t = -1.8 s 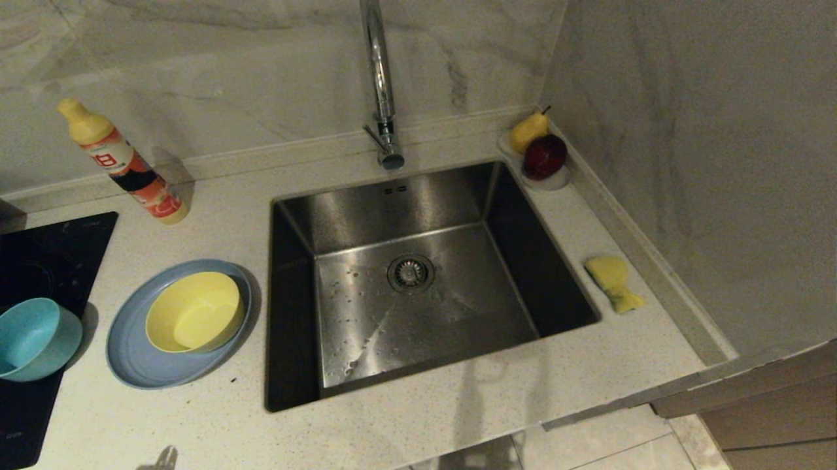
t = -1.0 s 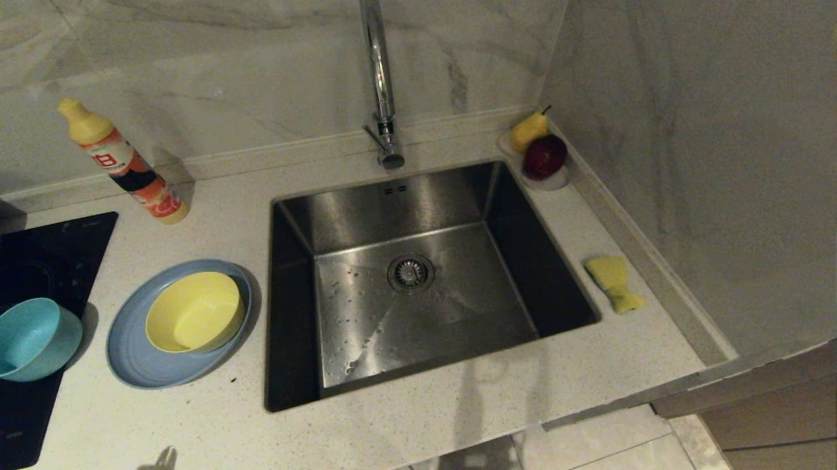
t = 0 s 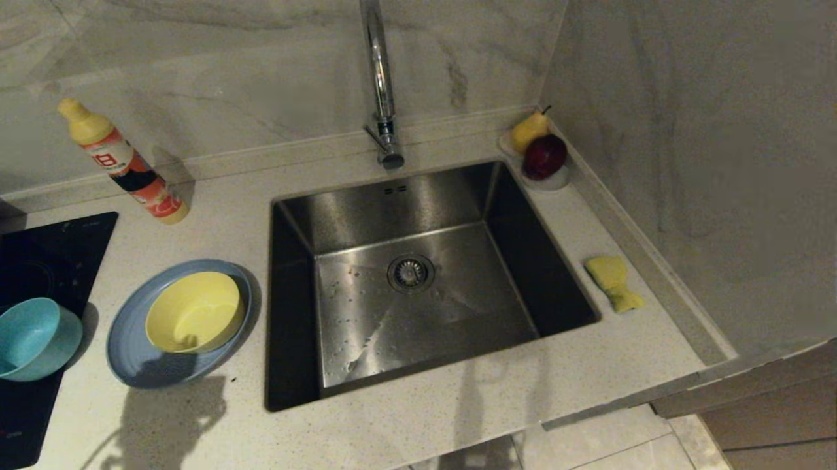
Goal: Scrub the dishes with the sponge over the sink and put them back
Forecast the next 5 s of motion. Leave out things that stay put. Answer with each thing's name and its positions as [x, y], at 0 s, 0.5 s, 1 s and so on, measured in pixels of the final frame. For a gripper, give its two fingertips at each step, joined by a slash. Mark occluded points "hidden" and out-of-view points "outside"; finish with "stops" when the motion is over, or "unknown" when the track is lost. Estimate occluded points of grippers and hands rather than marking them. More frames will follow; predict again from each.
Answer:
robot's left gripper: outside [60, 164]/[61, 164] [151, 173]/[153, 173] [135, 190]/[167, 181] [102, 213]/[156, 190] [97, 214]/[157, 186] [111, 205]/[170, 178] [130, 202]/[187, 177] [133, 184]/[190, 163] stops

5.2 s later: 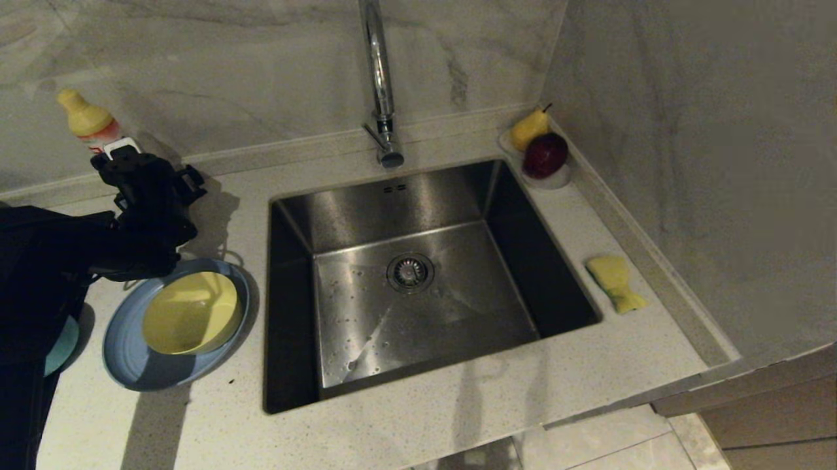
yellow dish soap bottle: [128, 158] [134, 154] [118, 138] [101, 118] [78, 69] [56, 23] [46, 16] [98, 21] [229, 39] [378, 49] [539, 72]
robot's left gripper: [128, 189]/[186, 169] [139, 185]/[177, 172] [145, 182]/[173, 172] [115, 155]/[146, 144] [59, 105]/[100, 92] [62, 48]/[118, 44] [45, 9]/[113, 24] [117, 23]/[182, 61] [246, 55]/[298, 99] [356, 26]/[401, 80] [459, 76]/[495, 128]

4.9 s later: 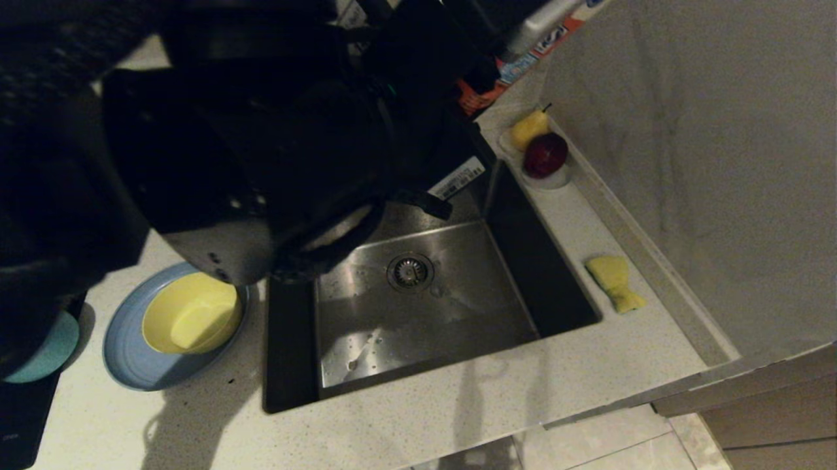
yellow dish soap bottle: [504, 65] [630, 91] [667, 141] [648, 205] [621, 250] [595, 266] [582, 278] [571, 288] [561, 292] [560, 297] [557, 299]
robot's left gripper: [436, 65]/[474, 118] [515, 111]/[544, 158] [553, 166]/[573, 206] [559, 209]/[565, 247] [540, 221]/[542, 256] [527, 239]/[527, 272] [520, 254]/[519, 285] [512, 264]/[509, 294] [506, 268]/[503, 297] [505, 273]/[502, 301] [499, 274]/[496, 303]

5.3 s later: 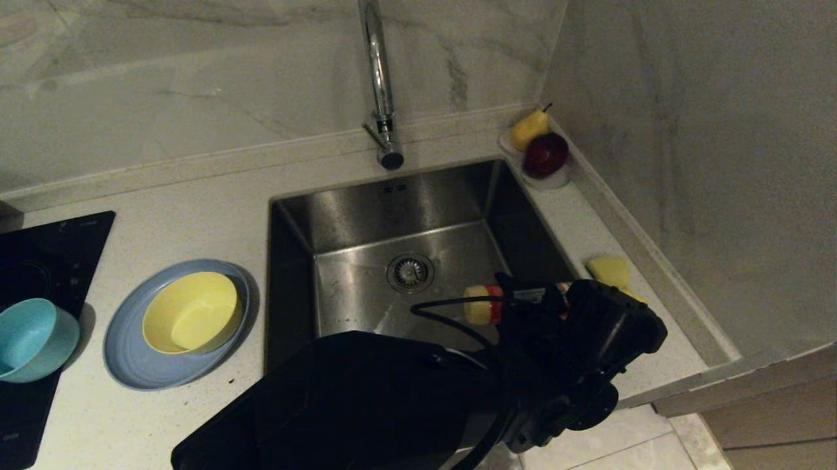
yellow dish soap bottle: [555, 300] [555, 300] [552, 292] [544, 283] [545, 277] stops
robot's left gripper: [499, 275]/[496, 304] [502, 275]/[497, 303] [499, 266]/[496, 294] [492, 262]/[488, 289] [496, 255]/[494, 282] [503, 252]/[498, 279] stops

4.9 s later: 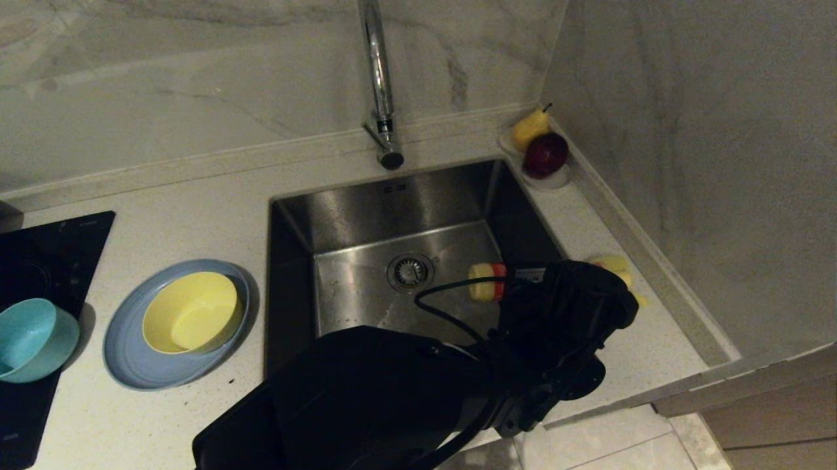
yellow dish soap bottle: [548, 277] [552, 271] [569, 223] [587, 125] hidden hidden hidden hidden [11, 27] [44, 81] [83, 120]
robot's left gripper: [505, 254]/[501, 281] [505, 250]/[503, 277] [510, 210]/[515, 239] [513, 127]/[532, 160] outside/[525, 20] outside outside outside outside/[50, 34] [39, 113]/[84, 100] [91, 164]/[128, 151]

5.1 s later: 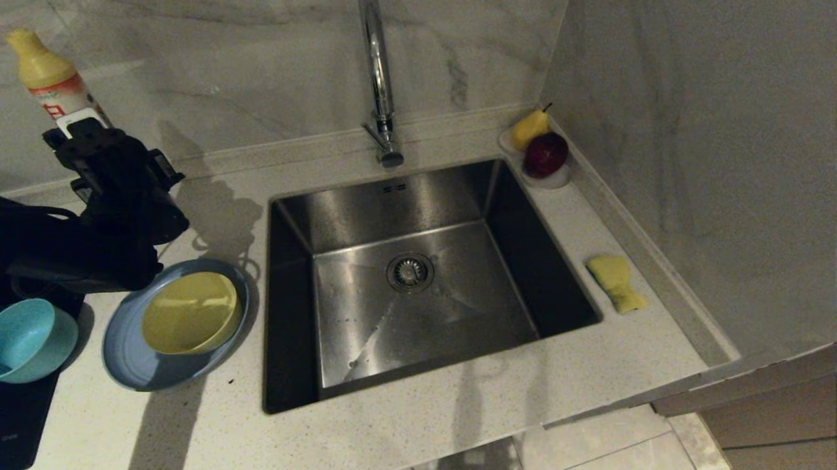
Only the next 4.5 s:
yellow dish soap bottle: [89, 125] [116, 148] [131, 159] [131, 161] [128, 161] [117, 147] [126, 145] [133, 151] [135, 156] [130, 159]
robot's left gripper: [96, 167]/[132, 154] [122, 184]/[152, 171] [131, 189]/[159, 175] [127, 191]/[155, 177] [129, 189]/[157, 175] [118, 176]/[147, 162] [127, 177]/[155, 164] [132, 184]/[159, 172] [133, 187]/[160, 175] [126, 192]/[168, 173]

